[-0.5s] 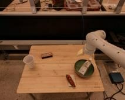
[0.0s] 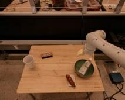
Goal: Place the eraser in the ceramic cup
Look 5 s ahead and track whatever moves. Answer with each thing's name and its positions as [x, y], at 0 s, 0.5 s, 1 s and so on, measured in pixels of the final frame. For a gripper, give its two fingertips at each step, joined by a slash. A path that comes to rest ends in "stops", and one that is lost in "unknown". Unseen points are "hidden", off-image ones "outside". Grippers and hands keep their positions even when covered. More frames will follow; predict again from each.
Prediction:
robot's right gripper: [91, 57]/[78, 56] [91, 57]/[78, 56] [91, 57]/[78, 56] [91, 57]/[77, 56] [78, 43]/[67, 45] [70, 35]/[61, 40] [63, 37]/[56, 46] [57, 41]/[53, 52] [53, 41]/[51, 52] [49, 43]/[48, 53] [47, 47]/[47, 57]

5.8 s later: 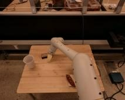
rectangular whiteboard eraser: [47, 56] [46, 54] [46, 51] [46, 43] [36, 40] [25, 43] [23, 49] [25, 55] [27, 59] [28, 60] [28, 60]
robot's right gripper: [49, 52]/[48, 60] [46, 55]/[46, 58] [49, 50]/[49, 51] [48, 43]/[48, 44] [39, 40]/[39, 40] [28, 43]/[28, 44] [26, 50]/[26, 50] [27, 54]/[27, 56] [29, 54]/[29, 62] [30, 53]/[30, 64] [33, 51]/[32, 61]

